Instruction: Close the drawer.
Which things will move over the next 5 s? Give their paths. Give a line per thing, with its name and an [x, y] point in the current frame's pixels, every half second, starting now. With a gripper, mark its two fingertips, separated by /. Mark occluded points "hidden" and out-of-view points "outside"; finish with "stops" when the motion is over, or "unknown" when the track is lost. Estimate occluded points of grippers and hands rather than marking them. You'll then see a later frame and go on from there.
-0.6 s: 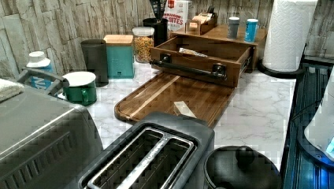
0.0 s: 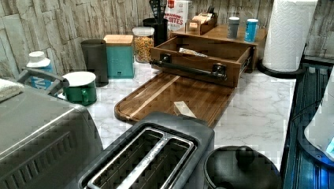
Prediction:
wooden drawer with black handle: [202, 58] [202, 58] [202, 58] [202, 58] [202, 58] [203, 58] [206, 56] [210, 52] [214, 49] [217, 47] [217, 46]
black robot gripper: outside outside [165, 68]/[168, 68] [171, 77]/[174, 77] [178, 85]/[181, 85] [182, 84]/[185, 84] [187, 81]/[190, 81] [189, 73]/[193, 73] [192, 65]/[195, 65] [194, 62]/[197, 62] [195, 60]/[198, 60]

